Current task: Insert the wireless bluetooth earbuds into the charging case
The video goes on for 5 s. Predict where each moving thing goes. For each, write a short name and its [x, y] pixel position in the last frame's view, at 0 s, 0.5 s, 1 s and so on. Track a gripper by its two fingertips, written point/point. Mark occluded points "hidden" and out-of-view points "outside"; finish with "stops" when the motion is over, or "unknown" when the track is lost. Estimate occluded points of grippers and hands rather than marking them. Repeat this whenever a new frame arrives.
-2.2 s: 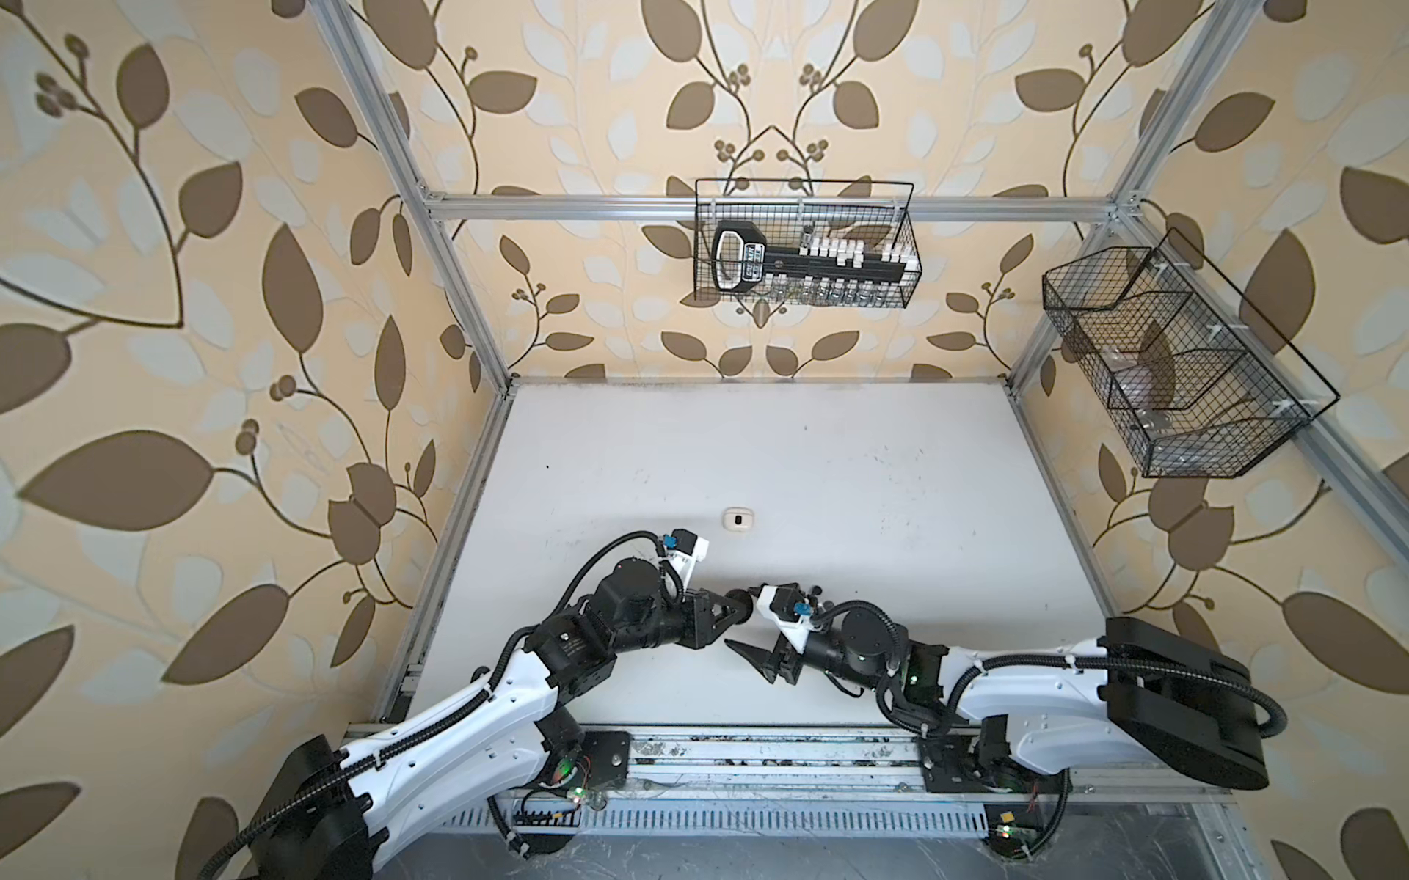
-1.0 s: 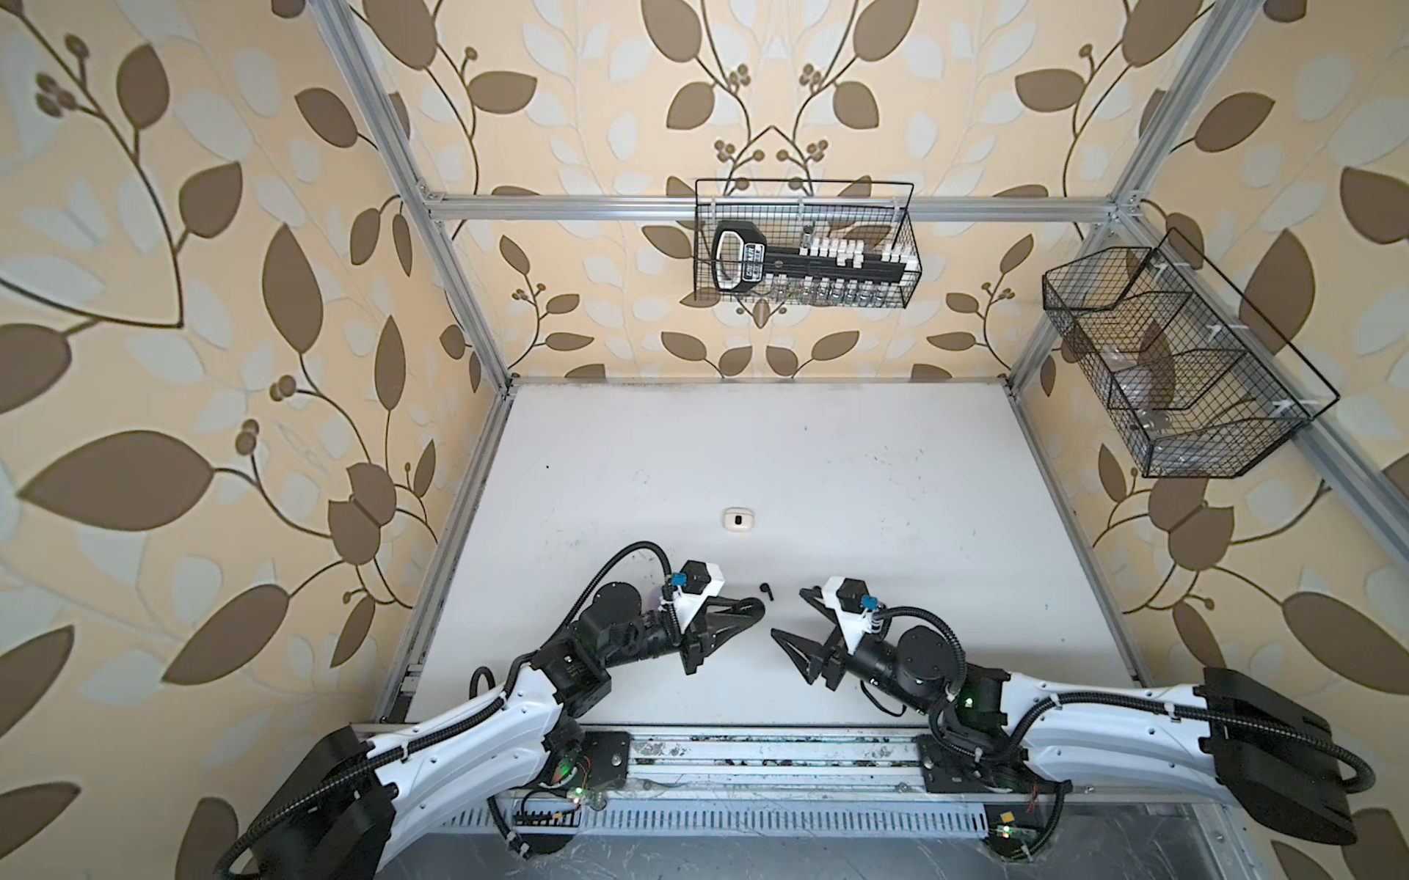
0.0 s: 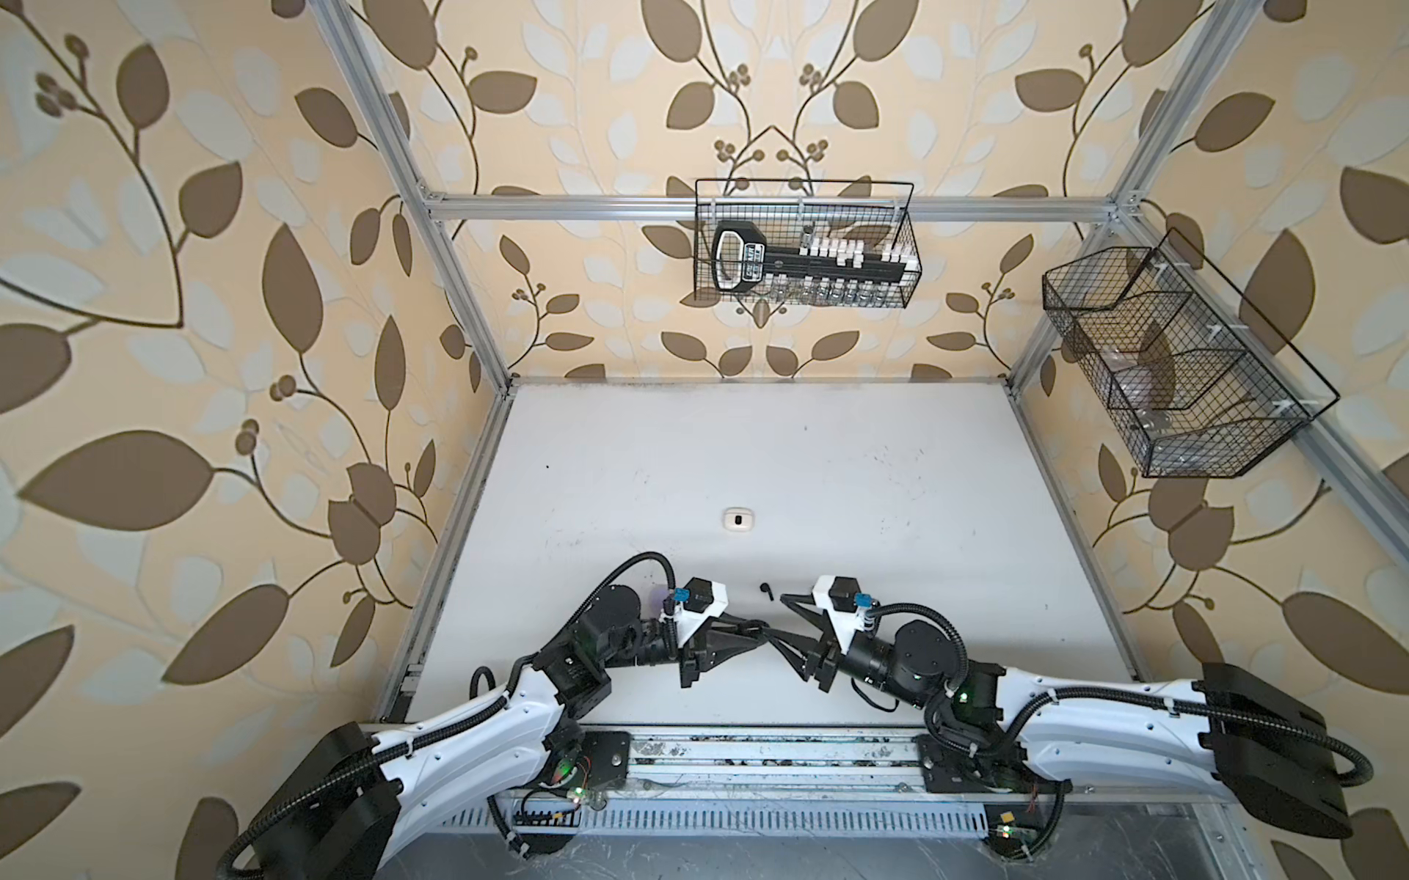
robot's right gripper: [764, 631]/[780, 601] [762, 619]/[778, 594] [771, 610]/[788, 584] [774, 631]/[790, 598] [766, 637]/[778, 609] [756, 638]/[762, 620] [756, 636]/[759, 626] [754, 634]/[757, 625] [751, 631]/[753, 623] [749, 629]/[751, 621] [746, 634]/[757, 605]

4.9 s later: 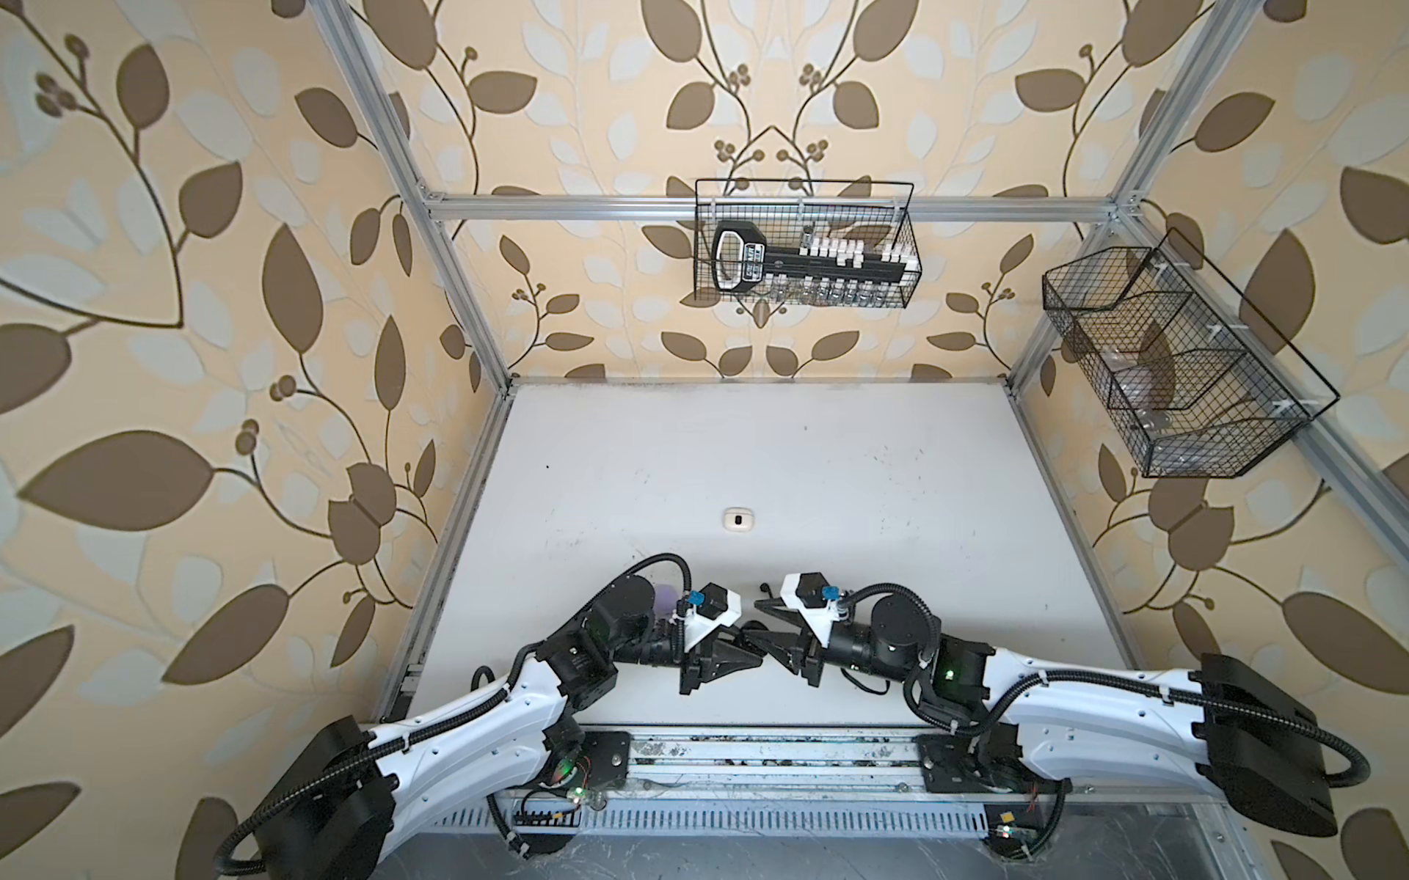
black charging case: [748, 642] [739, 624] [726, 606] [714, 601] [711, 603] [711, 603] [711, 603] [711, 603] [703, 588] [708, 572] [734, 577]
robot's left gripper: [759, 645]/[760, 659] [749, 624]/[752, 638] [733, 610]/[738, 623] [718, 608]/[725, 619] [715, 607]/[722, 618] [715, 607]/[722, 618] [715, 607]/[722, 618] [715, 607]/[722, 618] [706, 590]/[715, 598] [715, 576]/[724, 582] [742, 582]/[751, 588]
robot's right gripper: [746, 634]/[755, 608] [778, 603]/[797, 574] [767, 591]/[797, 577] [750, 598]/[780, 585] [749, 597]/[775, 586] [753, 593]/[771, 586] [756, 590]/[767, 585] [758, 588]/[764, 586] [767, 589]/[773, 588] [777, 578]/[782, 578] [782, 566]/[787, 566]

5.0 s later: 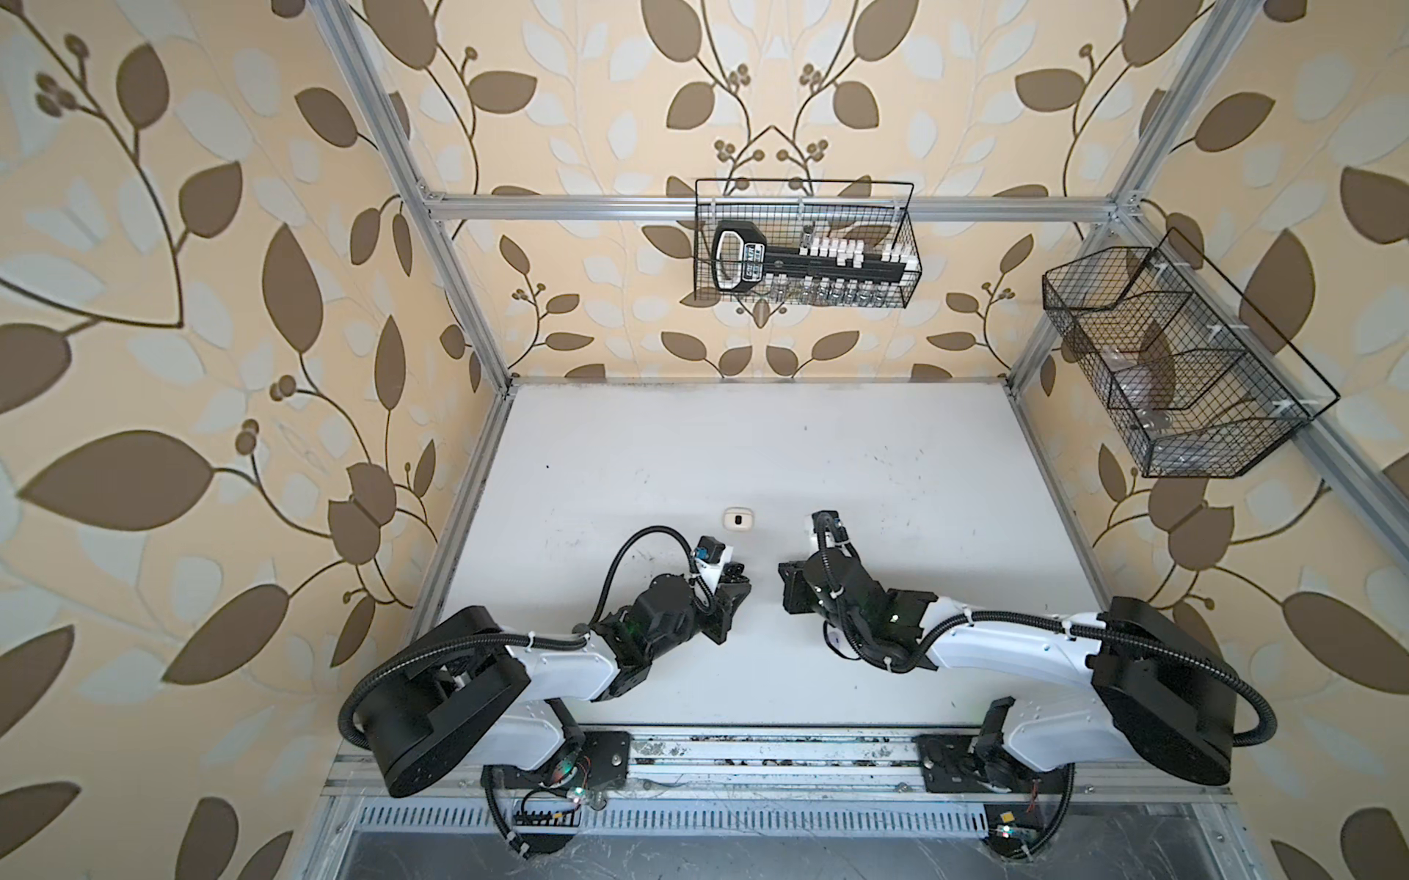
black charging case: [733, 576] [752, 580] [769, 581] stops
robot's left gripper: [740, 581]/[749, 587] [760, 585]/[769, 592] [776, 583]/[784, 590] [787, 588]/[794, 597] stops

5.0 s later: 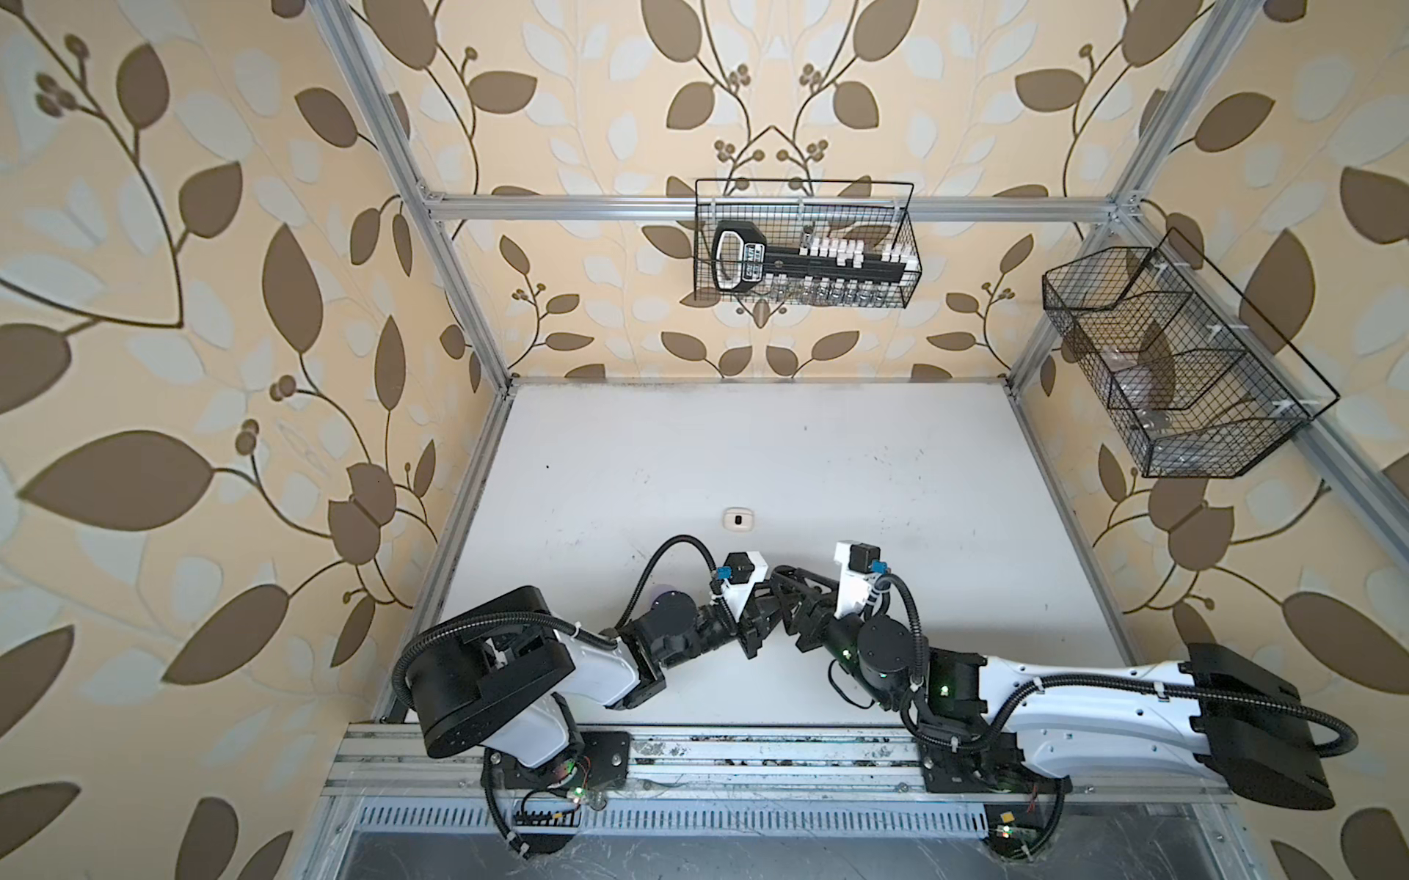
black charging case: [775, 587] [775, 587] [773, 589] [779, 596] [793, 614] [793, 618] [782, 612] stops
black earbud: [775, 579] [773, 579] hidden hidden hidden hidden [777, 609] stops
robot's left gripper: [794, 586]/[800, 597] [794, 588]/[800, 598] [791, 589]/[798, 600] [796, 597]/[801, 609] [804, 619]/[807, 632] [805, 624]/[808, 639] [793, 616]/[797, 629] stops
robot's right gripper: [772, 578]/[794, 574] [771, 579]/[787, 574] [765, 584]/[781, 575] [766, 605]/[784, 584] [778, 616]/[795, 589] [785, 610]/[798, 593] [806, 612]/[811, 607] [800, 613]/[803, 612] [792, 615]/[796, 612] [784, 614]/[789, 611] [799, 606]/[808, 601]

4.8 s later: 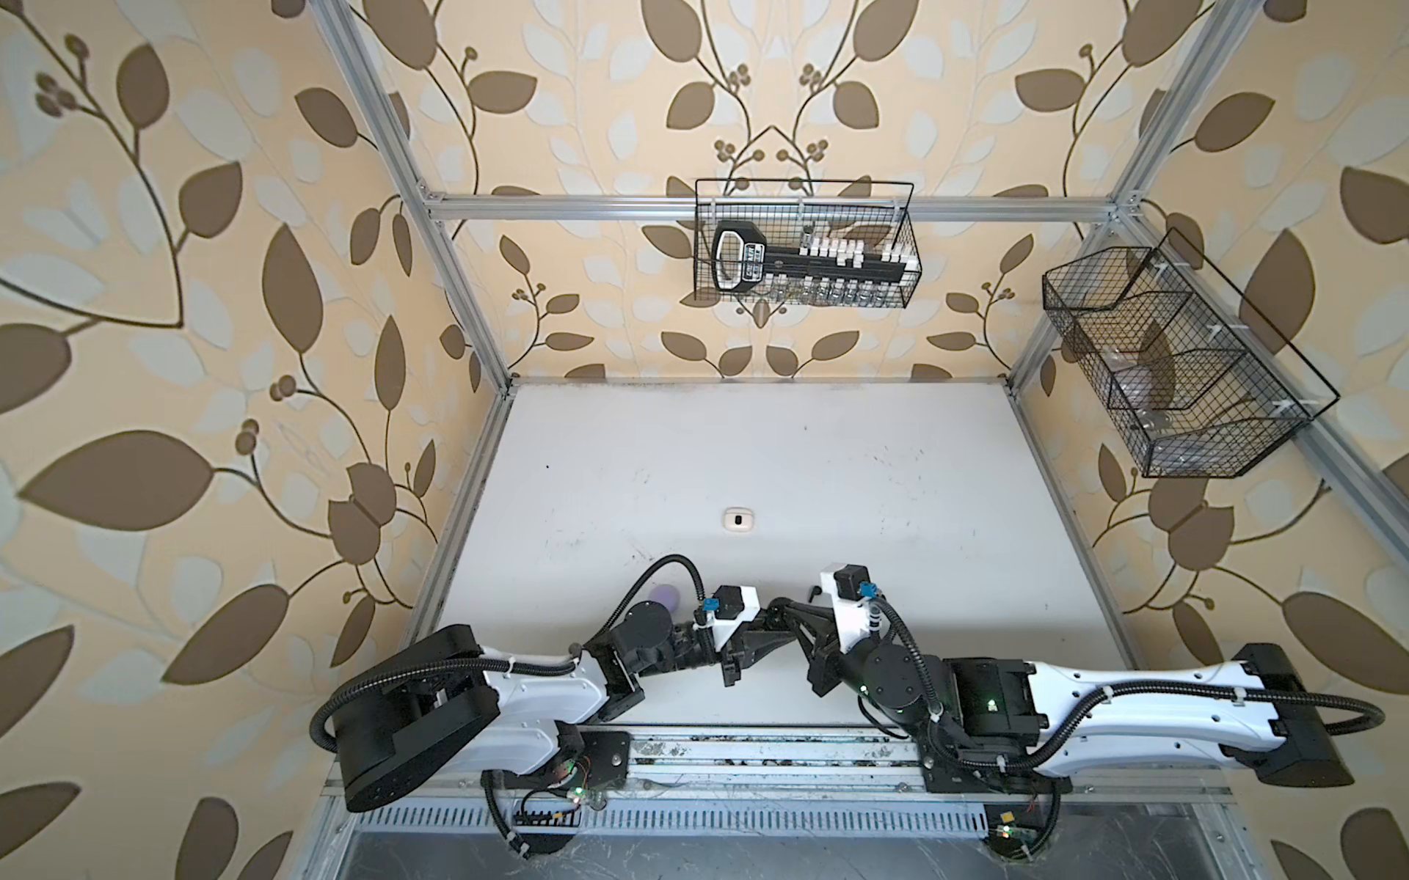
black charging case: [777, 614] [779, 614] [747, 595] [726, 584] [725, 585] [724, 585] [724, 585] [724, 585] [731, 583] [746, 577] [762, 574]
black earbud: [773, 612] [775, 612] [742, 593] [722, 582] [721, 583] [720, 583] [720, 583] [720, 583] [727, 580] [742, 575] [758, 572]
robot's left gripper: [792, 621]/[795, 635] [791, 619]/[795, 634] [758, 605]/[764, 617] [738, 587]/[744, 598] [734, 587]/[740, 598] [734, 588]/[740, 599] [733, 588]/[740, 599] [733, 589]/[739, 600] [734, 593]/[740, 604] [752, 581]/[758, 591] [773, 579]/[780, 589]
robot's right gripper: [785, 612]/[792, 608] [816, 599]/[832, 592] [813, 589]/[844, 585] [806, 592]/[839, 591] [802, 586]/[828, 585] [807, 585]/[826, 584] [811, 592]/[826, 592] [813, 592]/[823, 592] [819, 594]/[826, 594] [814, 572]/[821, 572] [804, 577]/[810, 577]

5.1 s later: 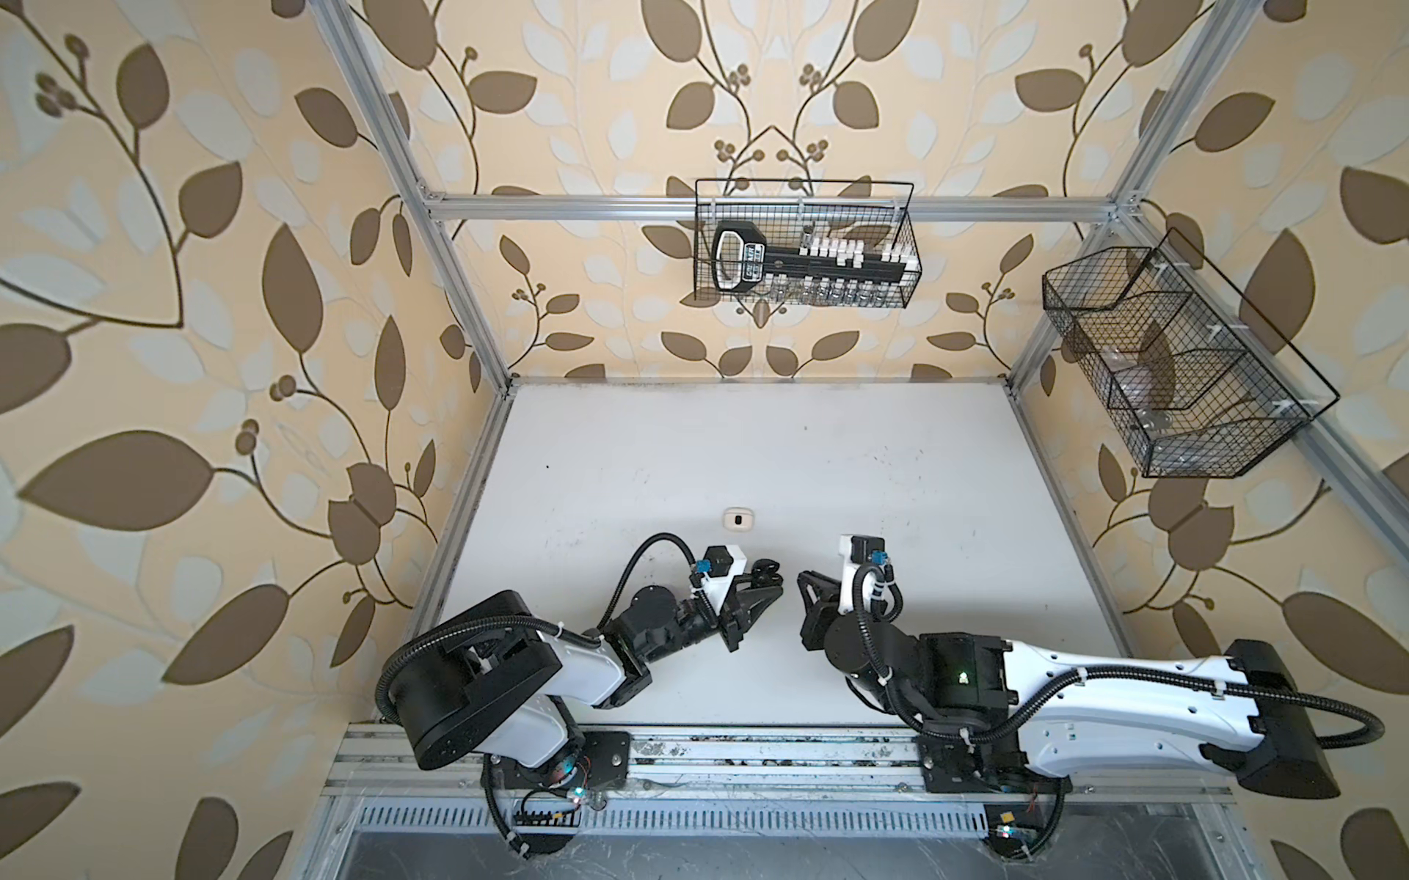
black earbud: [801, 576] [793, 570] [784, 570] [777, 572] [771, 574] [769, 576] [768, 582] [774, 592] stops
robot's right gripper: [802, 578]/[808, 577] [793, 570]/[800, 570] [788, 567]/[795, 567] [784, 568]/[790, 568] [779, 569]/[785, 569] [771, 571]/[788, 571] [764, 579]/[791, 576] [808, 570]/[823, 570] [790, 585]/[803, 582] stops

